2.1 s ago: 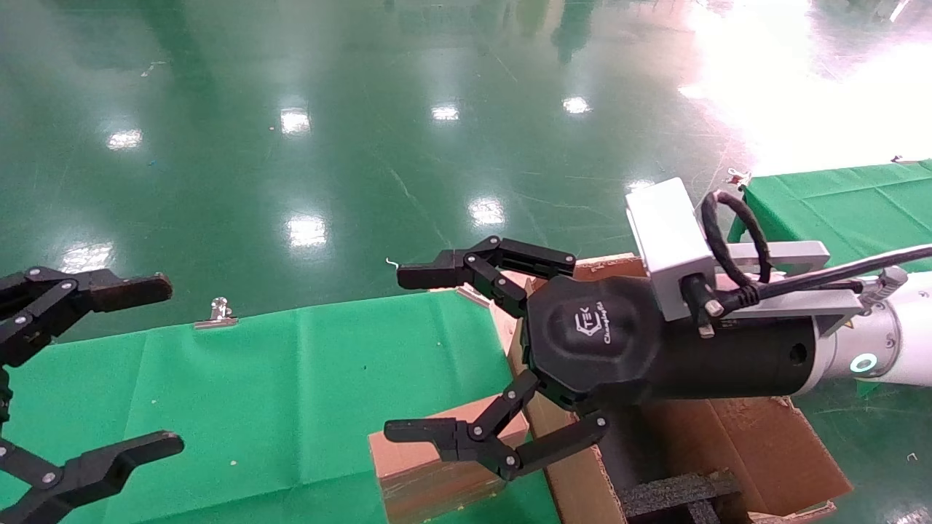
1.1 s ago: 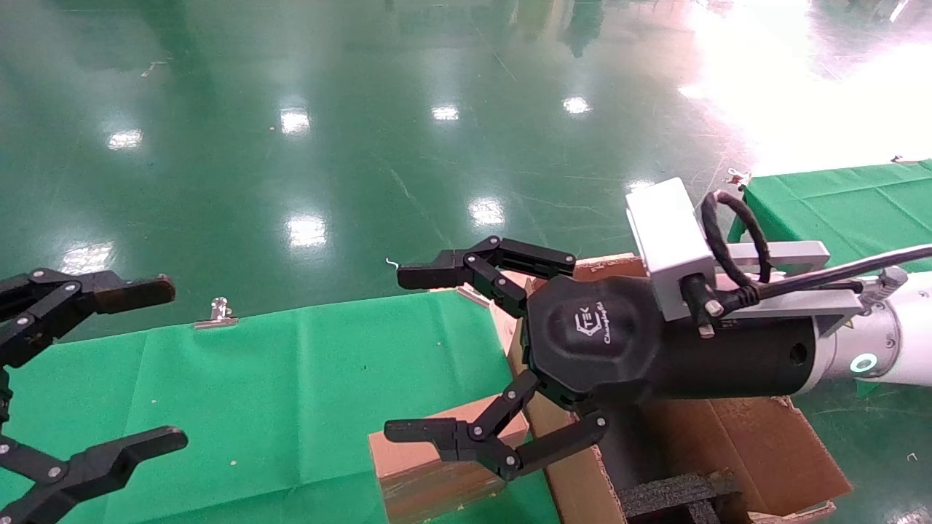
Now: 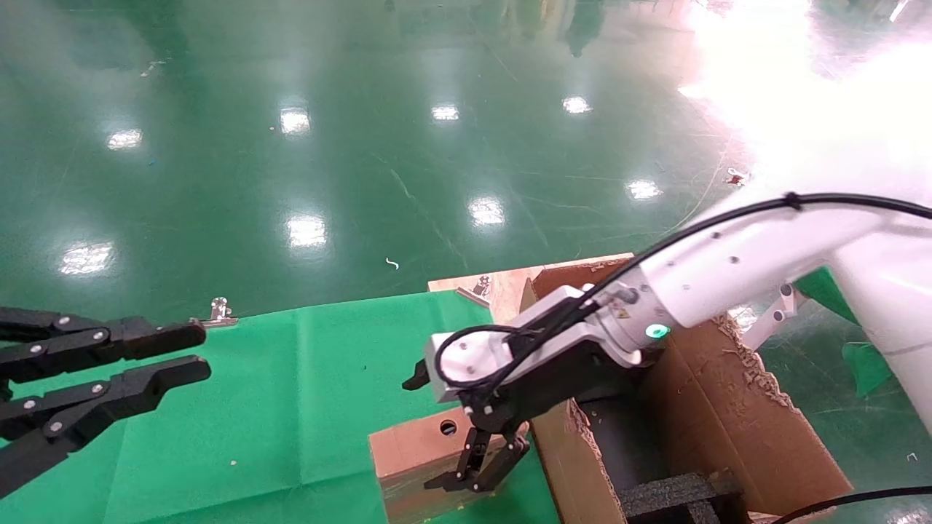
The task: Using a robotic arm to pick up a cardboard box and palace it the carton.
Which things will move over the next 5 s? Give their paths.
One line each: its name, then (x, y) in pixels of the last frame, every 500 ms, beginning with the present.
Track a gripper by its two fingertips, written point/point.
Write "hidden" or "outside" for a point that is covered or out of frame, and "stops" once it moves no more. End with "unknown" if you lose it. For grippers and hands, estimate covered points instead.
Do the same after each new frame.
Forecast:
small cardboard box: (446, 460) (446, 460) (446, 460) (446, 460) (446, 459) (428, 412) (481, 361) (552, 312) (623, 263) (703, 297) (741, 325)
robot's left gripper: (131, 379)/(126, 338) (132, 362)/(131, 354) (132, 363)/(130, 352) (130, 383)/(124, 335) (117, 416)/(107, 313) (103, 437)/(91, 302) stops
robot's right gripper: (429, 468)/(412, 390) (457, 462)/(431, 396) (464, 465)/(434, 402) (460, 463)/(434, 406) (450, 455)/(435, 420) (436, 406)/(426, 384) (422, 283)/(412, 259) (487, 241)/(478, 217) (633, 245)/(628, 223) (710, 278)/(710, 258) (751, 303)/(759, 289)

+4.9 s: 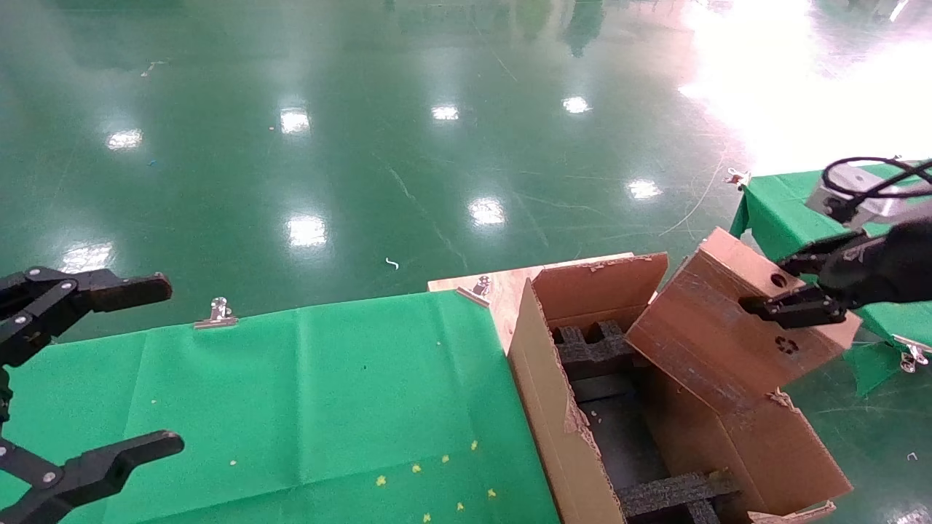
small cardboard box: (740, 322) (748, 338) (742, 346) (738, 353) (735, 359) (732, 366) (725, 373) (718, 380) (712, 391) stops
robot's right gripper: (744, 298)/(752, 283) (758, 312)/(768, 299) (749, 313)/(759, 301) (739, 325)/(753, 315) (732, 331)/(748, 325) (729, 336)/(745, 331) (723, 340)/(739, 335) (715, 351)/(730, 345) (709, 365)/(723, 360) (699, 377)/(711, 372) (702, 355)/(713, 350)

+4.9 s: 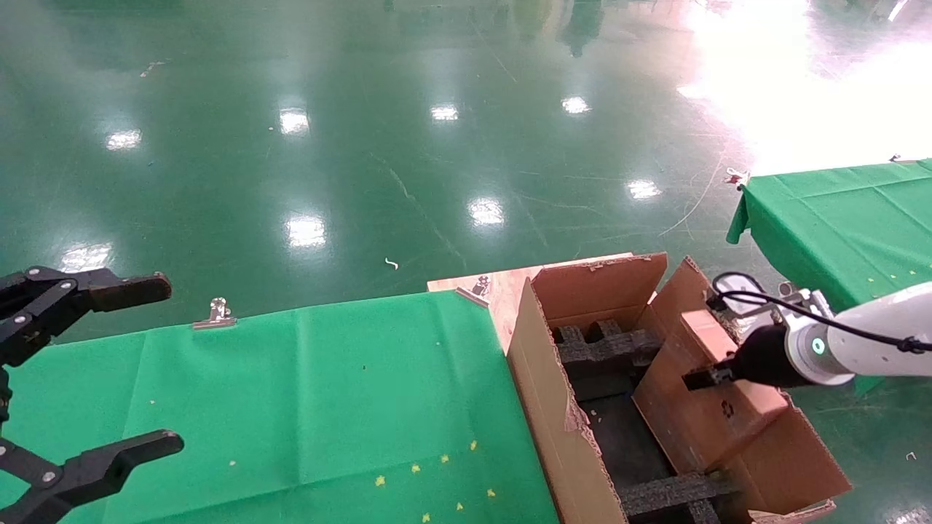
small cardboard box: (708, 392) (707, 394) (706, 396) (698, 405) (694, 411) (686, 416) (677, 422) (668, 428) stops
robot's right gripper: (700, 362)/(711, 357) (707, 353)/(717, 348) (700, 373)/(710, 368) (688, 391)/(697, 386) (681, 403)/(690, 398) (679, 404)/(690, 398) (678, 398)/(700, 386) (663, 350)/(701, 331) (599, 258)/(646, 238) (567, 242)/(613, 227) (522, 273)/(564, 250)

